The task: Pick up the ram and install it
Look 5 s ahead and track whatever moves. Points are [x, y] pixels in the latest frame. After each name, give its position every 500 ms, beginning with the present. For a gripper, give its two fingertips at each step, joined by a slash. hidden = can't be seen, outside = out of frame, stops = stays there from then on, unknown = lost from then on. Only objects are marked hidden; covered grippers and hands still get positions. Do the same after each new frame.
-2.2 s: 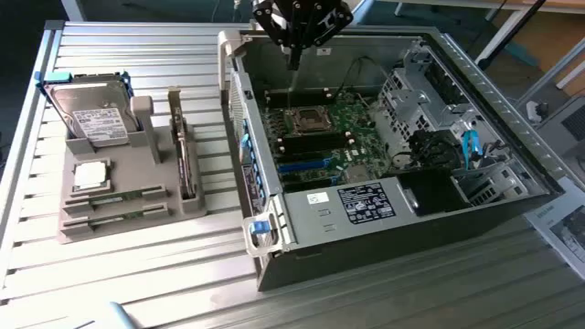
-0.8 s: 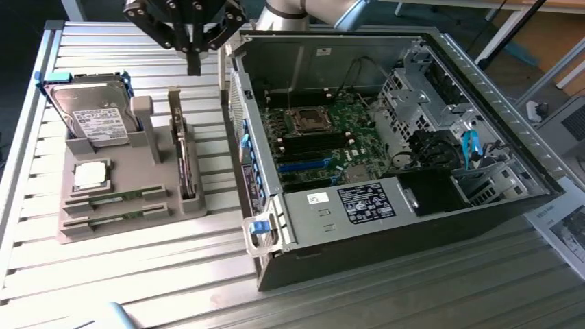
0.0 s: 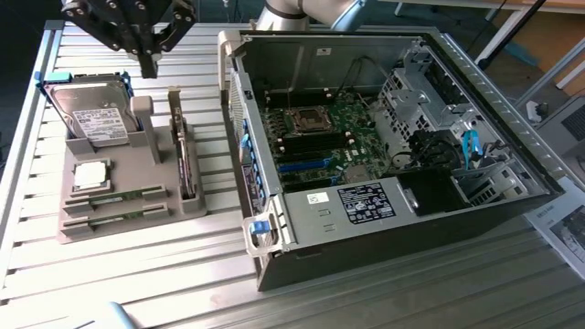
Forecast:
black two-finger gripper: [146, 78]/[154, 78] [104, 80]/[112, 80] [97, 82]/[105, 82] [93, 89]/[101, 89] [91, 101]/[100, 101] [89, 117]/[98, 117] [88, 133]/[97, 133] [87, 141]/[96, 140] stops

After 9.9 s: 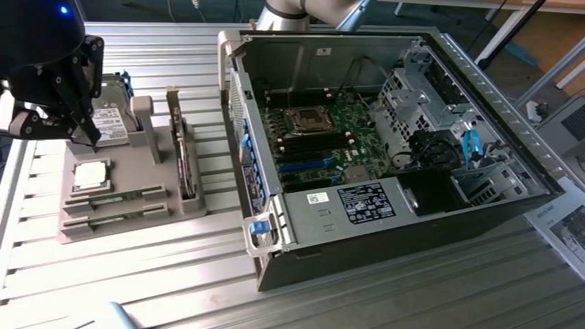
black two-finger gripper: [90, 145]/[94, 140] [89, 146]/[93, 140] [88, 147]/[92, 141] [87, 148]/[90, 141] [87, 149]/[89, 142] [89, 155]/[91, 147] [91, 161]/[92, 152] [93, 166]/[94, 157] [95, 172]/[96, 162] [98, 178]/[99, 168] [101, 183]/[101, 173]

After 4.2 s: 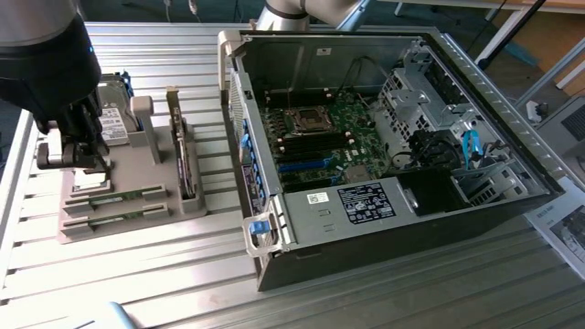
black two-finger gripper: [96, 175]/[97, 164] [99, 180]/[100, 170] [102, 186]/[102, 175] [105, 191]/[105, 180] [108, 196]/[107, 185] [110, 202]/[109, 191] [112, 207]/[112, 196] [115, 212]/[114, 201] [117, 216]/[115, 205] [119, 219]/[117, 209] [121, 223]/[119, 212]

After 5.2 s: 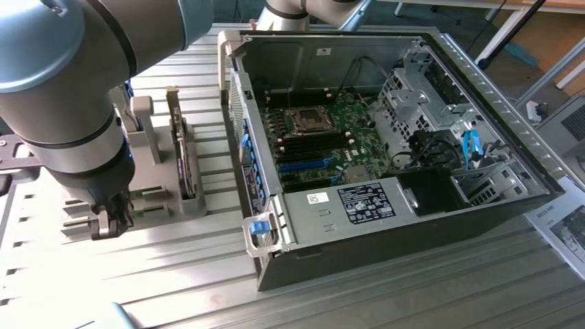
black two-finger gripper: [122, 225]/[120, 214] [123, 223]/[121, 212] [124, 221]/[122, 211] [123, 220]/[121, 211] [121, 220]/[119, 211] [119, 220]/[118, 212] [117, 219]/[116, 213] [117, 218]/[116, 215] [116, 217]/[115, 213] [114, 215]/[113, 211] [112, 212]/[111, 208]

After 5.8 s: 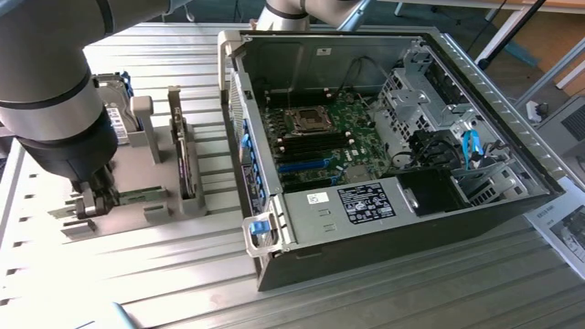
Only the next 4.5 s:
green RAM stick: [104, 204] [98, 197] [90, 188] [81, 177] [72, 164] [71, 156] [76, 150] [81, 144] [86, 138] [122, 135]
black two-finger gripper: [106, 204]/[105, 200] [100, 197]/[99, 193] [94, 188]/[93, 184] [86, 178]/[85, 174] [79, 165]/[78, 161] [79, 156]/[78, 152] [85, 151]/[84, 146] [90, 145]/[89, 140] [96, 139]/[95, 134] [133, 136]/[132, 131]

